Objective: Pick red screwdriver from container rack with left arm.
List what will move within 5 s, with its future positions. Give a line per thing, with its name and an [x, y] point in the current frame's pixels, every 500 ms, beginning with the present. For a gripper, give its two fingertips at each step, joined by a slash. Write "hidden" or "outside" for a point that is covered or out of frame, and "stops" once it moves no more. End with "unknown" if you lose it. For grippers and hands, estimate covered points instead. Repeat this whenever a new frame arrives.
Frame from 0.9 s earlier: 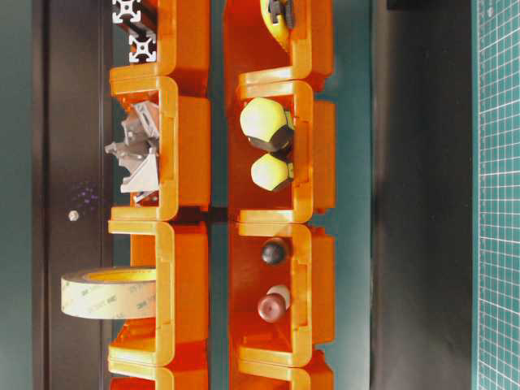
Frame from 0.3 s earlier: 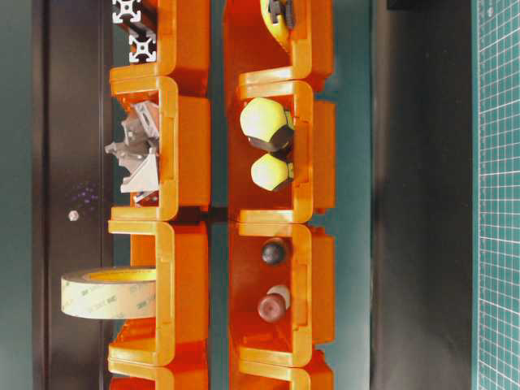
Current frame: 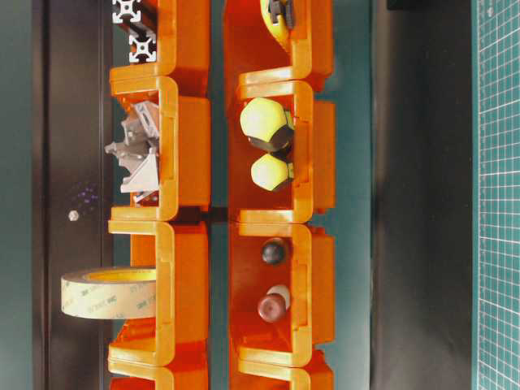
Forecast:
red and white screwdriver: [275, 303] [275, 303] [275, 303] [275, 303] [275, 303] [274, 303] [270, 300] [266, 297] [247, 298] [156, 322] [109, 326]
black two-finger gripper: outside [162, 368]/[168, 376] [218, 334]/[223, 341] [233, 315]/[249, 322] [218, 301]/[281, 314] [237, 290]/[302, 301] [241, 291]/[294, 300] [246, 292]/[285, 300] [250, 292]/[278, 299] outside outside

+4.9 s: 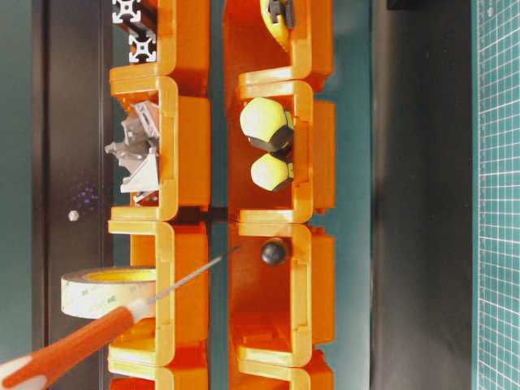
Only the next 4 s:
red and white screwdriver: [81, 342] [241, 250] [337, 185] [396, 150] [456, 145] [517, 152] [518, 185] stops
black two-finger gripper: outside [223, 245]/[260, 279] [285, 196]/[323, 221] [347, 157]/[385, 175] [363, 160]/[421, 182] [353, 168]/[439, 198] [341, 176]/[427, 206] outside outside

